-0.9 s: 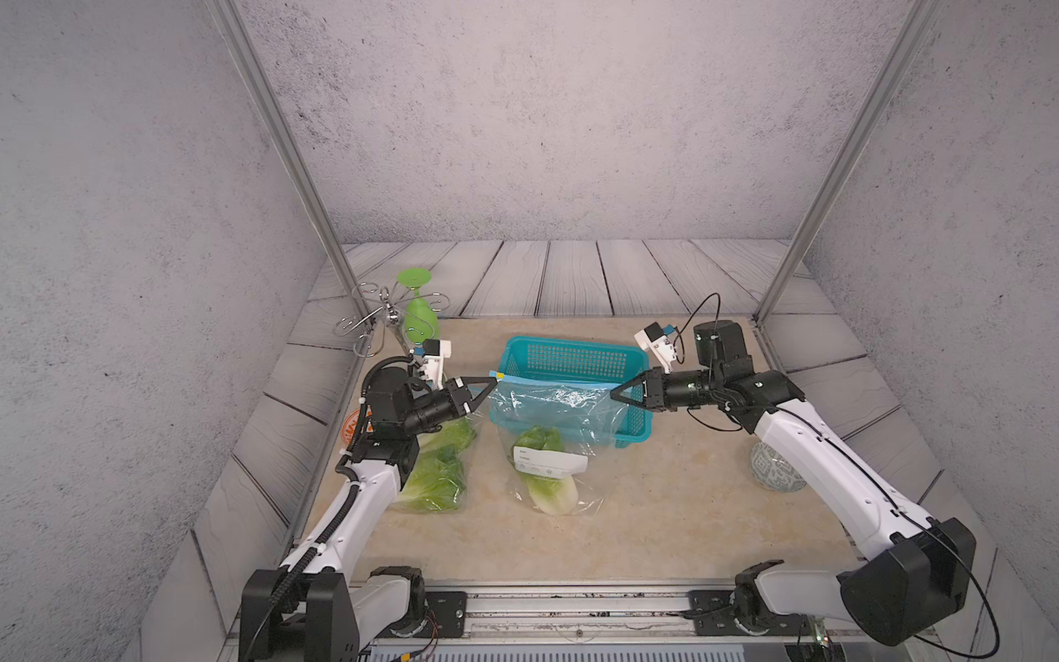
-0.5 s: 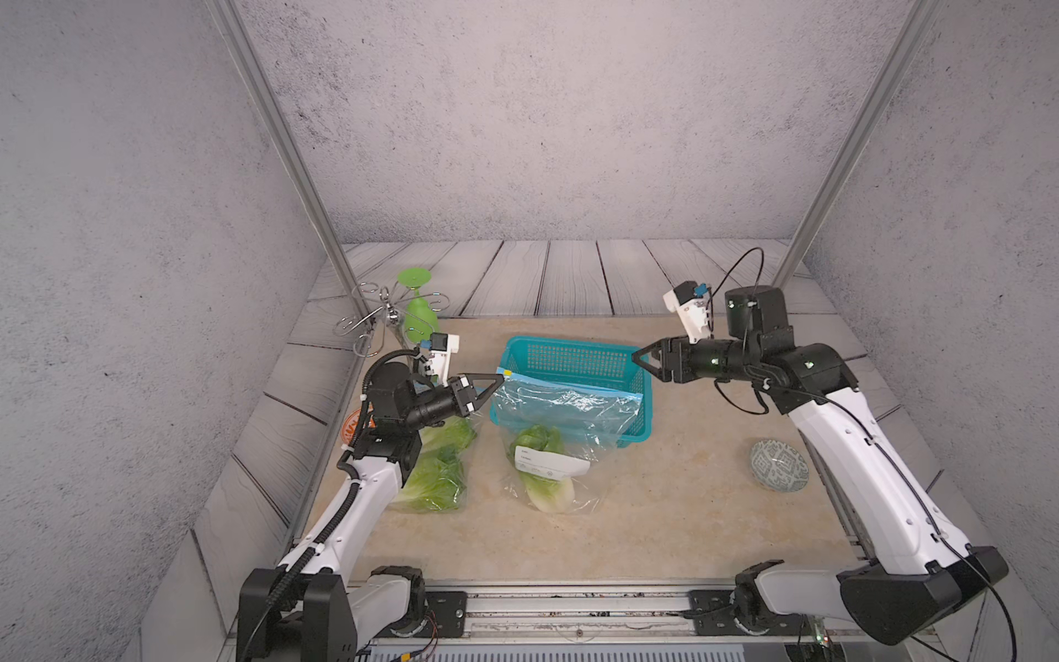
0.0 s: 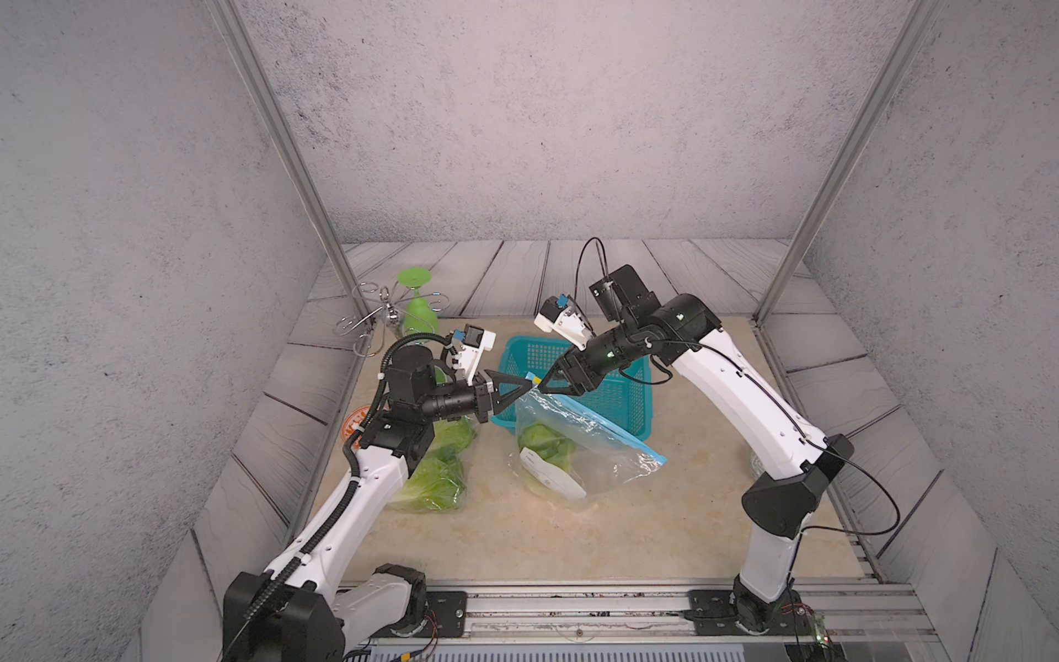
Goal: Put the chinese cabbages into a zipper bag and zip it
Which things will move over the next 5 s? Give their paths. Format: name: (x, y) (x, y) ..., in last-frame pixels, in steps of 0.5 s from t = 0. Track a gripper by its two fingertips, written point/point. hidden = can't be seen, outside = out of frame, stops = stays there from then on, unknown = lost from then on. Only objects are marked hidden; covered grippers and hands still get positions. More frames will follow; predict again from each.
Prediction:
clear zipper bag with one cabbage: (572, 449) (574, 450) (572, 450) (571, 447) (565, 441) (552, 433) (540, 428) (520, 441) (505, 447) stops
robot's left gripper: (531, 385)/(531, 385) (535, 389)/(535, 389) (534, 388)/(534, 388) (531, 384)/(531, 384) (522, 376)/(522, 376) (503, 370)/(503, 370) (489, 367)/(489, 367) (471, 388)/(471, 388) (463, 396)/(463, 396) (458, 405)/(458, 405) (451, 407)/(451, 407)
robot's right gripper: (541, 388)/(551, 377) (536, 387)/(542, 381) (535, 386)/(537, 384) (543, 391)/(545, 389) (559, 400)/(560, 399) (607, 410)/(609, 409) (613, 409)/(626, 403) (577, 461)/(603, 450) (526, 492)/(552, 463) (523, 470)/(529, 464) (526, 444)/(537, 444)

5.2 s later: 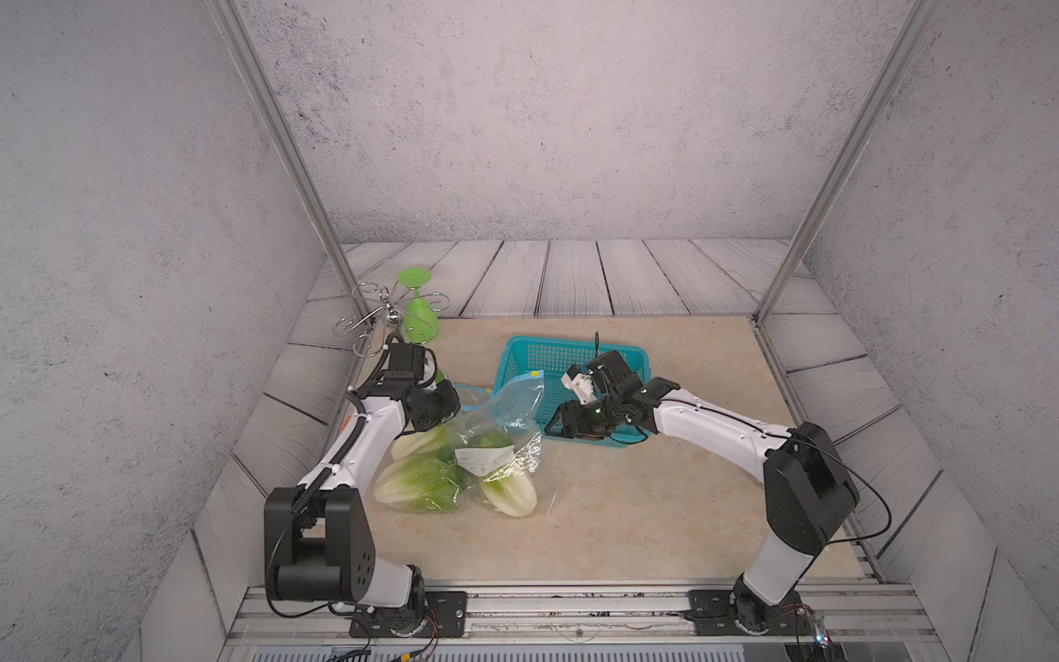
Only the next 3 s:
teal plastic basket: (572, 389) (581, 361) stops
green plastic goblet: (419, 308) (419, 306) (440, 321) stops
robot's left gripper: (459, 407)/(460, 406) (445, 399)/(474, 386) (403, 380)/(444, 374) (377, 406)/(417, 394) (388, 420)/(425, 409) (390, 403)/(430, 393) (392, 406)/(432, 397)
robot's right gripper: (546, 431)/(564, 433) (586, 408)/(611, 410) (682, 396)/(729, 397) (714, 407)/(760, 415) (706, 405)/(750, 412) stops

